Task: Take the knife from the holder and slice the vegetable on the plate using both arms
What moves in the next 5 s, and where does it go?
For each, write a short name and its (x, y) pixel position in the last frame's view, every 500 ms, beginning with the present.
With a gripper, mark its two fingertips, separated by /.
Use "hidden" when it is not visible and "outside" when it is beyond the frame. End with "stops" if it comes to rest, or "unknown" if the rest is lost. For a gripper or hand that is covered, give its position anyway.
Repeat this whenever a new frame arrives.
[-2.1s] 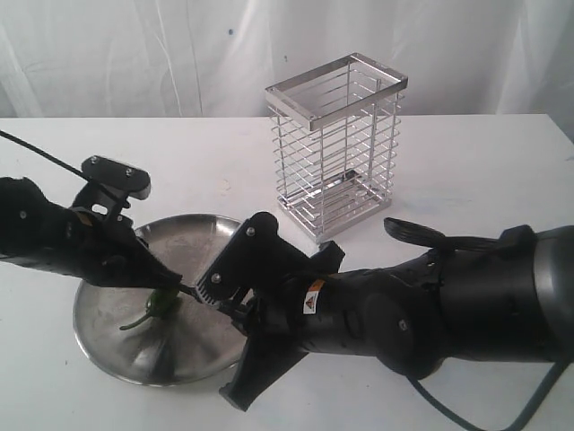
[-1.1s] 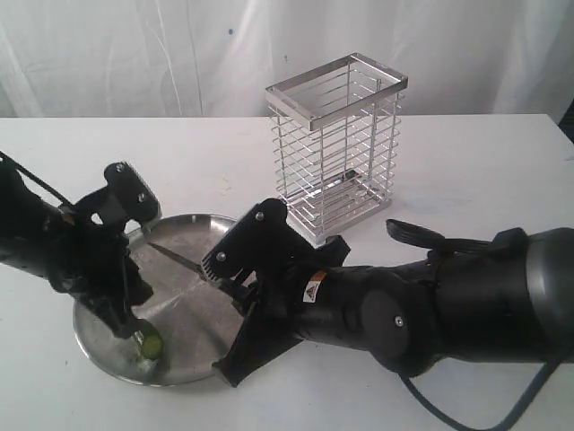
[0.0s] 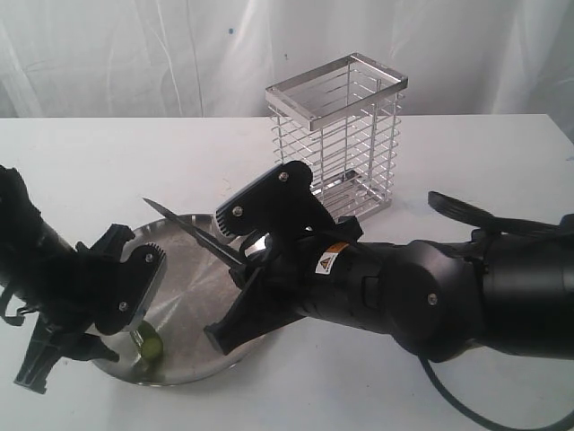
black-handled knife: (208, 240) (208, 240) (199, 264) (190, 287) (187, 279) (188, 317) (191, 312) (194, 308) (195, 303) (187, 306) (183, 310)
green chili pepper: (146, 340) (152, 299) (151, 298) (150, 297) (150, 297) (150, 297) (150, 297) (150, 296) (150, 297) (152, 301) (153, 304)
robot's left gripper: (139, 308)/(117, 361) (158, 289)/(164, 317) (145, 272)/(173, 301) (106, 195)/(144, 221) (97, 226)/(137, 242) (107, 246)/(146, 258) (106, 245)/(146, 257) (106, 245)/(146, 257) (116, 255)/(151, 262) stops
robot's right gripper: (234, 280)/(249, 268) (234, 280)/(249, 268) (234, 294)/(249, 281) (220, 322)/(233, 305) (216, 321)/(231, 307) (217, 355)/(232, 341) (217, 345)/(233, 331) (222, 355)/(237, 340) (222, 346)/(237, 332) (215, 354)/(231, 340) (210, 355)/(226, 340)

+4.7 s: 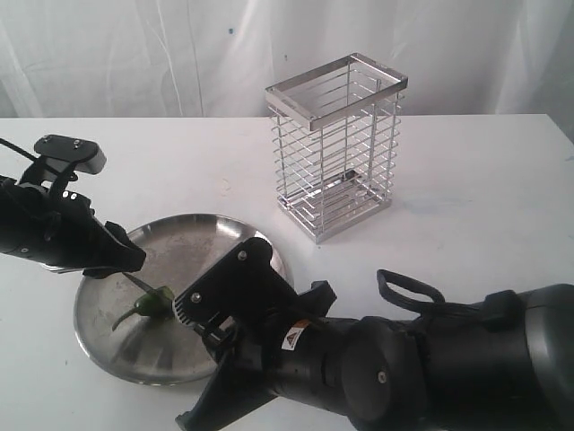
black-handled knife: (182, 311) (184, 310) (185, 308) (186, 307) (187, 311) (187, 311) (187, 313) (188, 316) (188, 319) (187, 325) (187, 326)
robot's left gripper: (115, 253)/(150, 259) (115, 253)/(150, 259) (115, 253)/(150, 259) (115, 253)/(150, 260) (129, 252)/(145, 254) (159, 253)/(161, 254) (164, 297)/(166, 298) (160, 245)/(162, 246) (152, 283)/(155, 283) (159, 243)/(162, 244) (142, 278)/(151, 281)
robot's right gripper: (211, 357)/(226, 342) (212, 361)/(228, 346) (213, 350)/(228, 336) (215, 356)/(230, 342) (218, 363)/(233, 348) (218, 363)/(233, 348) (218, 366)/(233, 352) (220, 371)/(235, 357) (221, 377)/(236, 363) (221, 384)/(235, 370) (220, 385)/(235, 371)

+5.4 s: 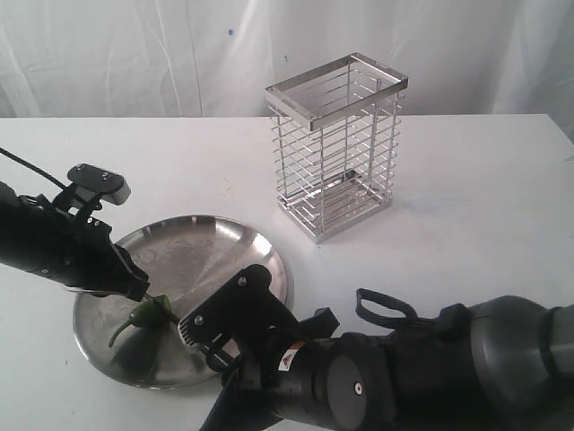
black-handled knife: (187, 327) (163, 322) (169, 307) (177, 294) stops
green chili pepper: (149, 312) (126, 310) (132, 294) (141, 282) stops
robot's left gripper: (141, 280)/(150, 283) (141, 278)/(149, 281) (144, 274)/(152, 277) (145, 267)/(154, 269) (152, 275)/(160, 276) (157, 265)/(166, 266) (166, 291)/(175, 293) (156, 223)/(165, 226) (168, 283)/(177, 285) (138, 231)/(157, 240) (121, 268)/(142, 292)
robot's right gripper: (220, 386)/(235, 371) (194, 379)/(208, 365) (195, 369)/(209, 354) (207, 337)/(221, 324) (210, 345)/(224, 332) (211, 346)/(224, 333) stops

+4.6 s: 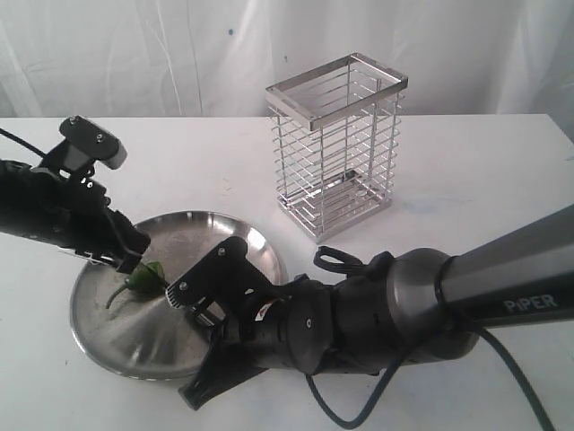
black-handled knife: (178, 293) (178, 293) (180, 292) (185, 305) (201, 294) (223, 261) (219, 236) (215, 225) (223, 232) (230, 238) (232, 248)
green chili pepper: (143, 278) (143, 278) (144, 278) (139, 284) (130, 288) (123, 288) (147, 292) (171, 294) (181, 290) (191, 287) (197, 285)
round steel plate: (178, 295) (178, 295) (178, 295) (180, 295) (180, 294) (180, 294) (205, 296) (224, 297) stops
small cut pepper slice: hidden hidden hidden (153, 284) (171, 273) (200, 254) (227, 252) (243, 253) stops
robot's left gripper: (128, 232)/(155, 248) (120, 270)/(141, 294) (121, 277)/(144, 298) (121, 275)/(144, 295) (120, 274)/(145, 293) (121, 276)/(147, 293) (133, 281)/(155, 293) (188, 262)/(209, 274) (192, 275)/(223, 288) (168, 234)/(201, 251) (122, 240)/(157, 253)
robot's right gripper: (214, 348)/(227, 336) (214, 349)/(227, 336) (213, 355)/(226, 342) (214, 364)/(227, 351) (233, 344)/(245, 331) (261, 310)/(274, 300) (249, 279)/(262, 269) (248, 269)/(262, 259) (249, 272)/(263, 262) (274, 287)/(287, 275) (264, 311)/(277, 297)

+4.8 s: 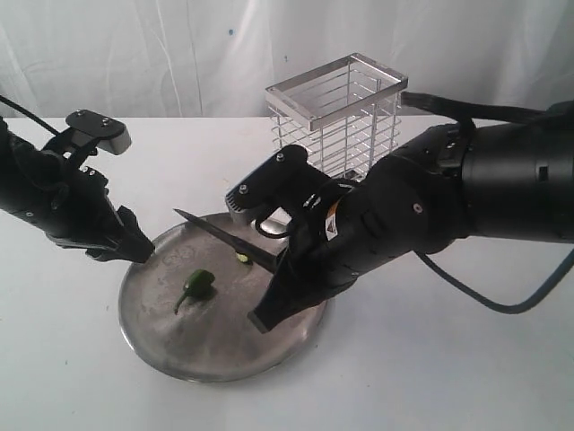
black-handled knife: (235, 242) (229, 256) (222, 269) (222, 281) (221, 281) (218, 278) (217, 278) (218, 284) (220, 295) (222, 303) (223, 306)
robot's left gripper: (124, 240)/(159, 254) (122, 240)/(157, 253) (122, 240)/(157, 253) (122, 240)/(157, 253) (127, 242)/(161, 252) (128, 242)/(163, 252) (128, 242)/(163, 251) (128, 241)/(163, 251) (133, 250)/(167, 258) stops
robot's right gripper: (279, 291)/(291, 279) (268, 326)/(280, 311) (271, 321)/(283, 306) (272, 325)/(284, 311) (273, 330)/(284, 316) (265, 309)/(277, 295) (262, 324)/(275, 311) (270, 346)/(286, 336) (254, 360)/(270, 350) (258, 370)/(274, 359) (264, 382)/(280, 372)

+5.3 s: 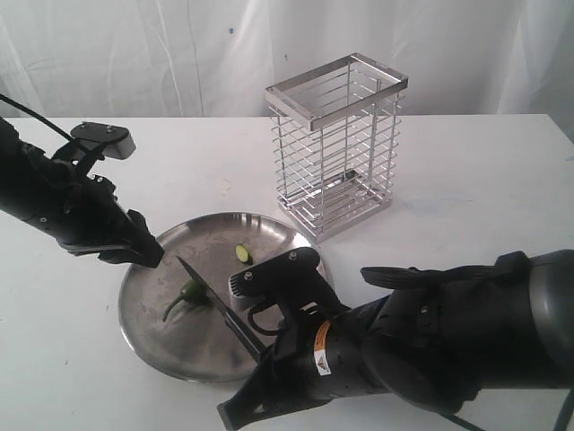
black-handled knife: (222, 308) (222, 308) (222, 308) (224, 311) (229, 317) (230, 319) (232, 322) (236, 325) (239, 315) (243, 314) (264, 322)
green chili pepper: (194, 292) (194, 292) (195, 293) (195, 293) (197, 292) (196, 291) (198, 293) (203, 297) (205, 294) (212, 297) (233, 313)
robot's left gripper: (134, 250)/(169, 257) (163, 240)/(177, 242) (177, 247)/(196, 249) (202, 253)/(204, 253) (216, 290)/(218, 291) (203, 230)/(206, 231) (199, 282)/(202, 283) (201, 267)/(203, 268) (182, 289)/(196, 297) stops
robot's right gripper: (259, 380)/(275, 370) (259, 380)/(275, 370) (260, 381)/(276, 370) (260, 381)/(276, 371) (268, 390)/(284, 380) (267, 388)/(282, 377) (268, 389)/(283, 379) (275, 395)/(290, 384) (280, 375)/(295, 362) (277, 370)/(290, 356) (326, 390)/(338, 374)

